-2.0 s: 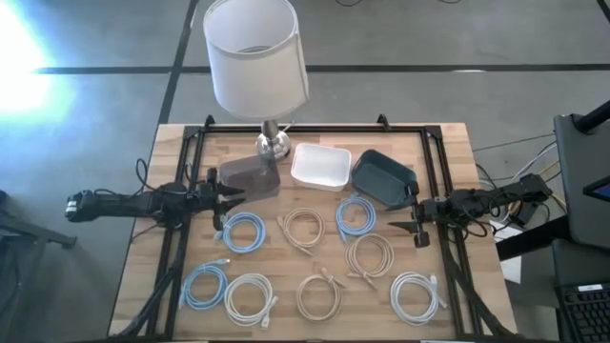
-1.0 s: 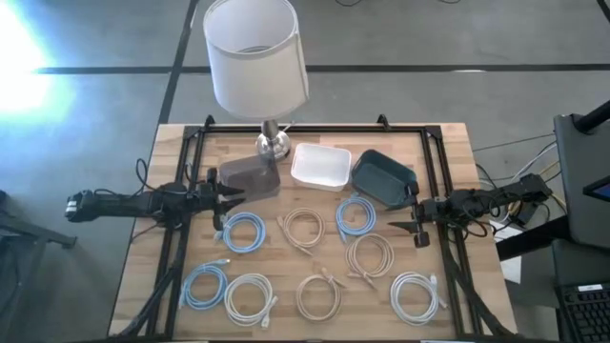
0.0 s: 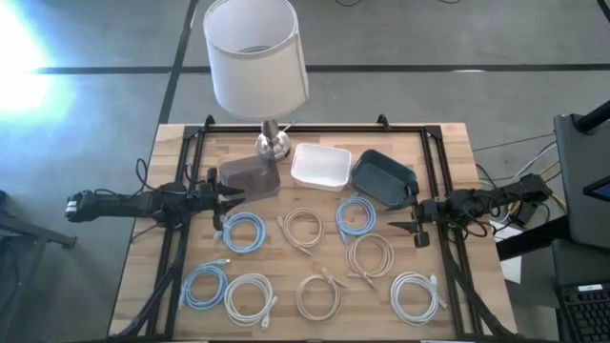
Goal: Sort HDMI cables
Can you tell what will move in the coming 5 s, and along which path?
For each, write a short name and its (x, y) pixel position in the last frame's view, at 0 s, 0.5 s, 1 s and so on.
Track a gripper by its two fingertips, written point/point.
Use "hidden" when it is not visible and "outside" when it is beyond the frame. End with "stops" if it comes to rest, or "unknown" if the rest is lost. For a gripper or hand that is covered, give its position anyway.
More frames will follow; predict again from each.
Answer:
robot's left gripper: (244, 194)/(245, 200) (244, 194)/(245, 200) (244, 194)/(245, 201) (244, 194)/(245, 200) (243, 188)/(244, 194) (245, 181)/(245, 187) (258, 185)/(259, 192) (262, 181)/(263, 188) (263, 177)/(264, 184) stops
robot's right gripper: (387, 223)/(385, 212) (387, 223)/(385, 212) (387, 222)/(386, 211) (398, 213)/(395, 201) (393, 198)/(393, 187) (371, 196)/(373, 186) (364, 214)/(370, 207) (367, 216)/(375, 211) (369, 222)/(378, 220) (367, 222)/(377, 222) (361, 221)/(371, 220)

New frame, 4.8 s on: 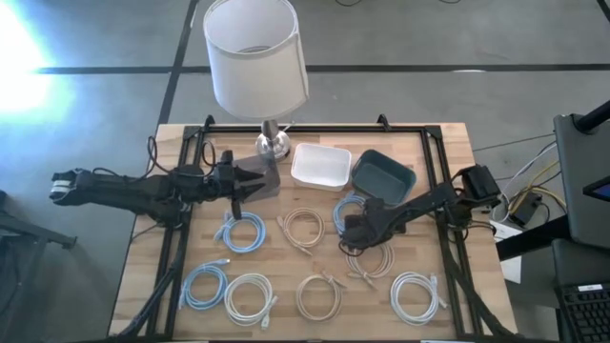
coiled blue cable: (353, 215) (350, 216) (348, 216) (343, 212) (358, 191) (380, 175) (391, 172) stops
robot's right gripper: (365, 221)/(375, 221) (359, 218)/(368, 218) (359, 218)/(366, 217) (358, 212)/(359, 212) (373, 174)/(374, 174) (398, 160)/(398, 160) (401, 160)/(404, 157) (396, 159)/(404, 153) (396, 161)/(405, 155) (397, 162)/(404, 156) (398, 163)/(400, 160)

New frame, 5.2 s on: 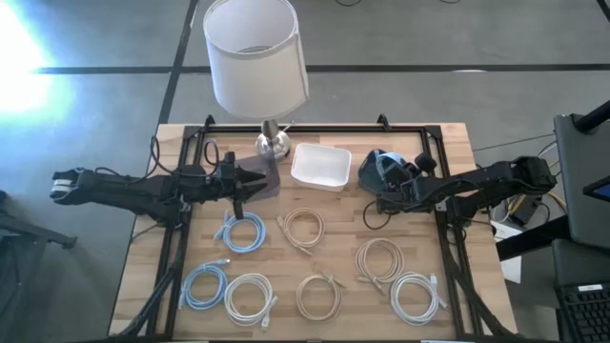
robot's left gripper: (264, 175)/(266, 182) (264, 175)/(266, 182) (264, 175)/(266, 182) (264, 175)/(266, 182) (264, 175)/(266, 182) (271, 193)/(272, 200) (260, 228)/(262, 233) (255, 244)/(257, 248) stops
robot's right gripper: (399, 161)/(400, 161) (396, 163)/(401, 159) (390, 163)/(399, 156) (393, 167)/(401, 160) (349, 170)/(355, 162) (327, 197)/(330, 187) (324, 196)/(327, 186) (321, 193)/(323, 182) stops

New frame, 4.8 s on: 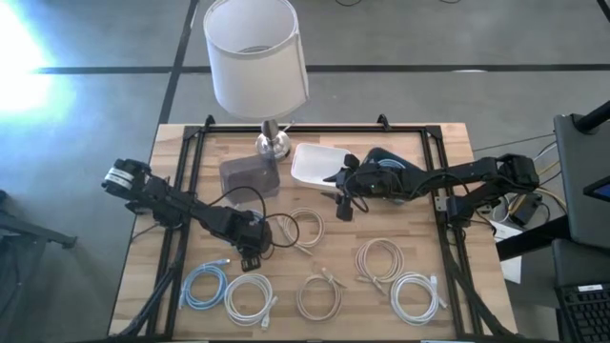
coiled blue cable: (248, 229) (251, 226) (251, 227) (264, 222) (278, 217) (286, 214) (291, 212) (295, 209) (310, 200) (327, 189) (364, 173)
robot's left gripper: (257, 244)/(258, 252) (259, 243)/(260, 246) (258, 241)/(260, 249) (258, 242)/(259, 247) (276, 237)/(276, 239) (291, 230)/(291, 233) (295, 231)/(295, 234) (293, 228)/(293, 231) (292, 223)/(293, 228) (289, 194)/(292, 203) (281, 180)/(285, 189)
robot's right gripper: (321, 193)/(323, 182) (321, 193)/(323, 182) (321, 193)/(323, 182) (321, 193)/(323, 182) (321, 214)/(319, 203) (309, 236)/(304, 225) (301, 223)/(297, 213) (303, 217)/(301, 213) (303, 214)/(303, 214) (317, 197)/(317, 197) (362, 178)/(362, 178)

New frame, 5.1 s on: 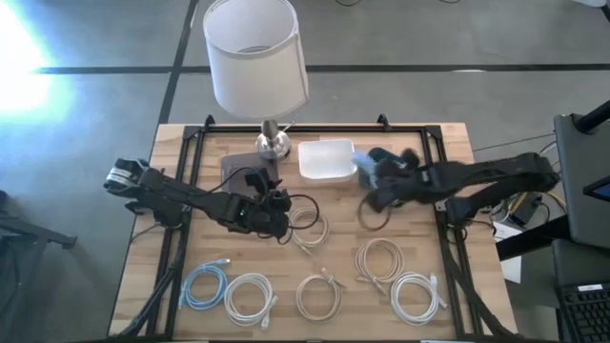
coiled blue cable: (374, 170) (387, 176) (390, 176) (388, 174) (394, 171) stops
coiled blue cable: (204, 286) (204, 286) (204, 286) (204, 286) (204, 286) (204, 286) (204, 286) (204, 286) (204, 287) (211, 281) (248, 230)
robot's left gripper: (281, 180)/(285, 189) (281, 178)/(285, 187) (281, 178)/(285, 187) (281, 178)/(285, 187) (281, 178)/(285, 187) (284, 214)/(284, 224) (235, 239)/(236, 246) (205, 261)/(207, 270) (208, 265)/(210, 275) (214, 261)/(214, 264) (245, 210)/(246, 213)
robot's right gripper: (375, 173)/(375, 173) (396, 182)/(396, 182) (391, 188)/(392, 187) (399, 180)/(403, 176) (410, 173)/(414, 170) (411, 168)/(415, 165) (386, 162)/(390, 159) (351, 177)/(355, 170) (333, 186)/(336, 178) (335, 196)/(336, 189) (346, 204)/(347, 198)

